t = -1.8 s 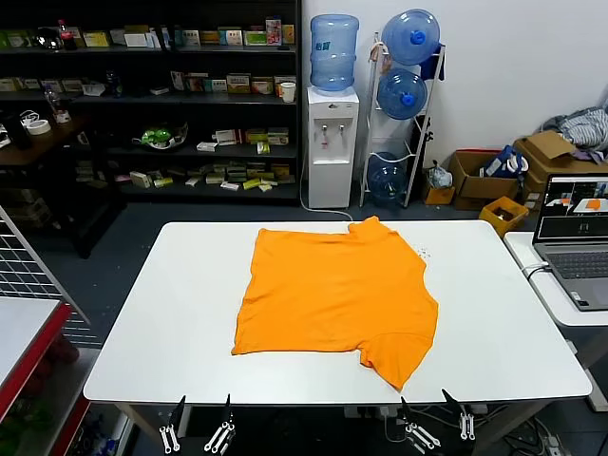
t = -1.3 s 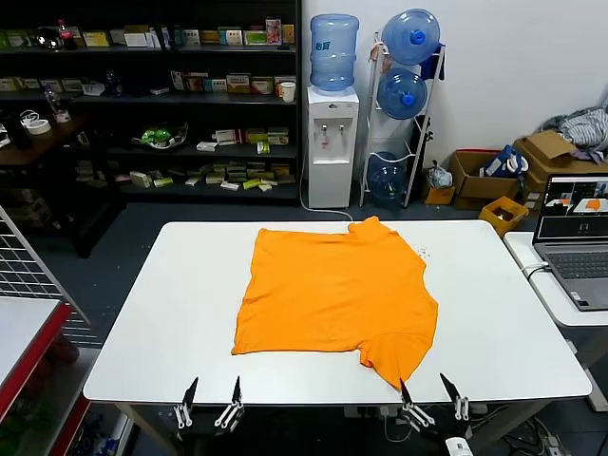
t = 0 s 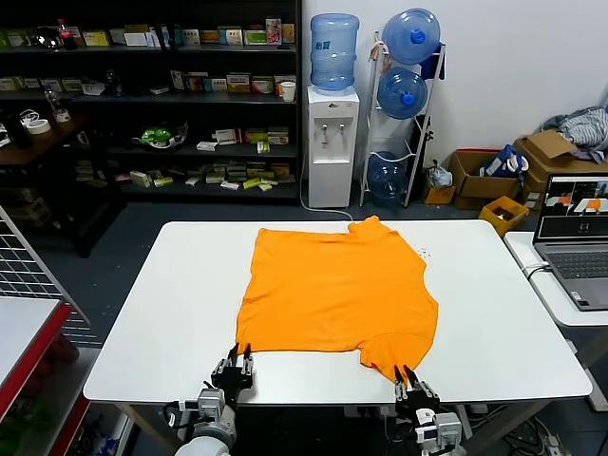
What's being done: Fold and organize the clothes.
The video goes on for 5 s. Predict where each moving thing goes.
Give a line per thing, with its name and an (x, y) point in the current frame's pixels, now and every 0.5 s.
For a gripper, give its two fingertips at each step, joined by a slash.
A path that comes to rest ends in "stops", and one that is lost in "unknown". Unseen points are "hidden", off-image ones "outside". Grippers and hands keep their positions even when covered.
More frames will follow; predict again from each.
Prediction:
orange T-shirt: (339, 295) (340, 296) (345, 318) (344, 310) (344, 302) stops
robot's left gripper: (239, 351)/(250, 351) (245, 352)/(247, 352) (248, 383)/(250, 383) (248, 378)/(250, 378) (243, 326)/(246, 326) (249, 311)/(251, 311) (239, 307)/(254, 308) (227, 326)/(262, 328) (227, 340)/(262, 341) (232, 343)/(263, 344) (243, 344)/(253, 344)
robot's right gripper: (394, 364)/(388, 364) (400, 366)/(397, 366) (416, 392)/(412, 393) (420, 361)/(416, 361) (410, 317)/(407, 317) (397, 294)/(394, 294) (399, 283)/(383, 284) (424, 306)/(389, 311) (431, 328)/(396, 330) (430, 335)/(402, 335) (423, 336)/(415, 336)

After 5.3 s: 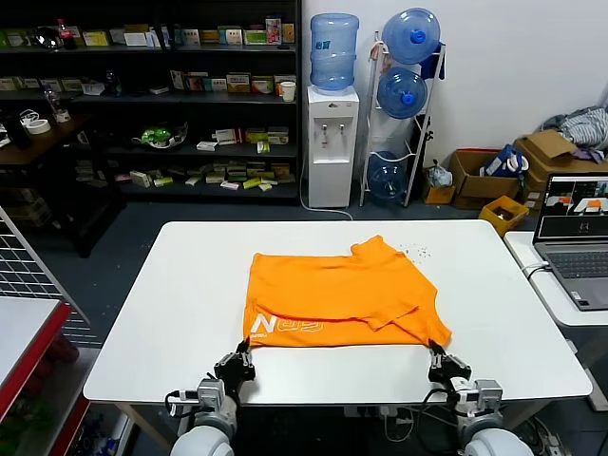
orange T-shirt: (344, 299) (339, 316) (339, 325) (339, 334) (339, 334) (339, 334) (339, 334) (339, 334) (339, 335) (339, 342) (339, 349)
robot's left gripper: (246, 344)/(248, 344) (228, 360)/(231, 360) (221, 378)/(235, 380) (213, 321)/(248, 323) (226, 285)/(258, 287) (230, 283)/(260, 286) (236, 287)/(256, 288) (247, 287)/(250, 287) (245, 280)/(247, 280) (241, 290)/(243, 290) (245, 308)/(247, 308)
robot's right gripper: (426, 336)/(423, 336) (452, 360)/(449, 360) (462, 370)/(441, 370) (435, 293)/(399, 294) (392, 252)/(362, 252) (387, 256)/(358, 257) (375, 260)/(356, 261) (367, 261)/(364, 261) (372, 254)/(370, 254) (388, 272)/(386, 272) (398, 302)/(395, 302)

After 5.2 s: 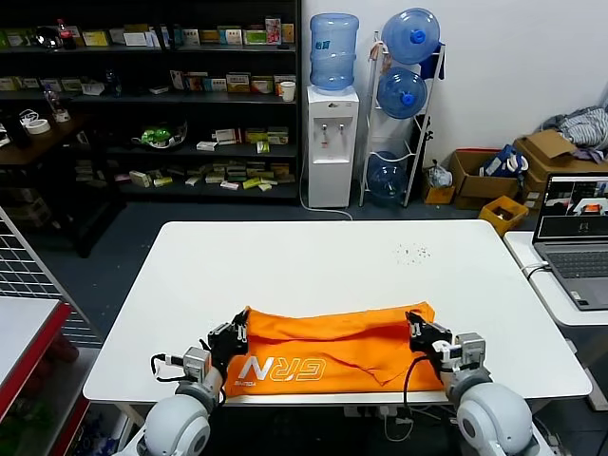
orange T-shirt: (339, 351) (339, 352) (339, 352) (338, 352) (332, 352) (312, 350) (288, 347) (269, 345) (250, 342) (260, 342) (261, 344)
robot's left gripper: (245, 315)/(249, 316) (235, 329)/(259, 334) (226, 337)/(261, 342) (232, 346)/(255, 348) (242, 349)/(245, 349) (227, 337)/(229, 337) (164, 320)/(167, 320) (140, 306)/(143, 307) (217, 321)/(220, 321) (266, 318)/(268, 318) (272, 320)/(285, 317)
robot's right gripper: (405, 312)/(398, 313) (424, 323)/(394, 326) (428, 329)/(391, 333) (429, 332)/(392, 336) (426, 337)/(389, 341) (418, 334)/(381, 339) (411, 329)/(375, 334) (407, 333)/(371, 338) (411, 342)/(374, 346) stops

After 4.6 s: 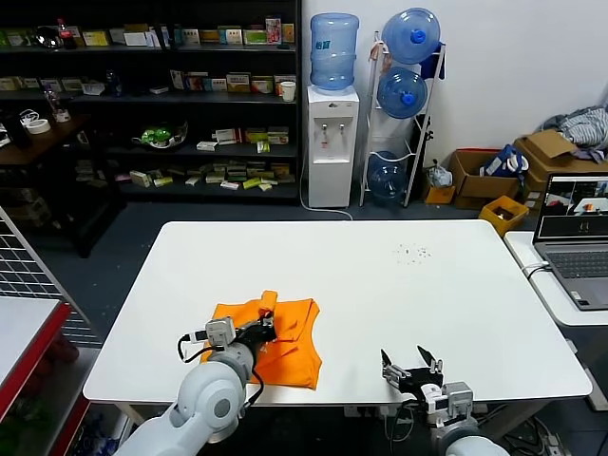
orange T-shirt: (261, 342) (261, 344) (261, 344) (261, 344) (261, 344) (261, 344) (263, 343) (239, 341) (197, 330) (155, 319) (232, 324)
robot's left gripper: (270, 318)/(273, 318) (269, 319)/(286, 316) (205, 326)/(239, 320) (198, 333)/(231, 332) (201, 337)/(231, 336) (215, 338)/(226, 338) (220, 329)/(222, 329) (198, 316)/(200, 316) (145, 295)/(148, 296) (125, 285)/(127, 285) (257, 306)/(258, 306)
robot's right gripper: (409, 343)/(373, 347) (407, 343)/(371, 347) (404, 341)/(368, 345) (407, 342)/(371, 346) (407, 344)/(371, 348) (408, 345)/(371, 349) (408, 345)/(372, 349) (405, 339)/(370, 343) (406, 336)/(370, 340) (408, 337)/(372, 341) (422, 347)/(384, 349)

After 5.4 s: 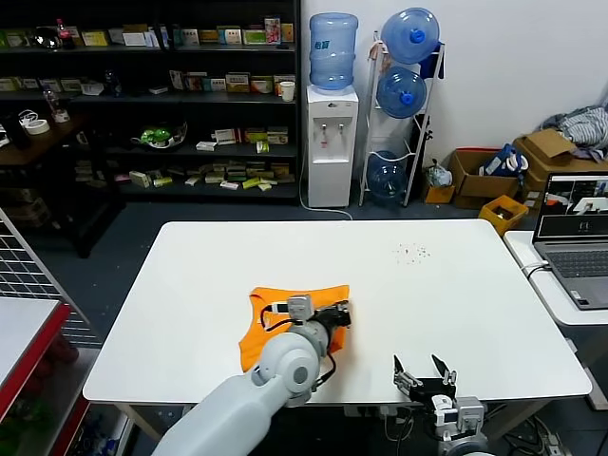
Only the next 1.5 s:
orange T-shirt: (295, 329) (309, 329) (324, 329) (333, 330)
robot's left gripper: (345, 307)/(347, 307) (380, 306)/(386, 307) (308, 298)/(334, 297) (217, 316)/(253, 318)
robot's right gripper: (424, 352)/(386, 353) (423, 346)/(385, 348) (451, 338)/(412, 345) (470, 314)/(429, 321)

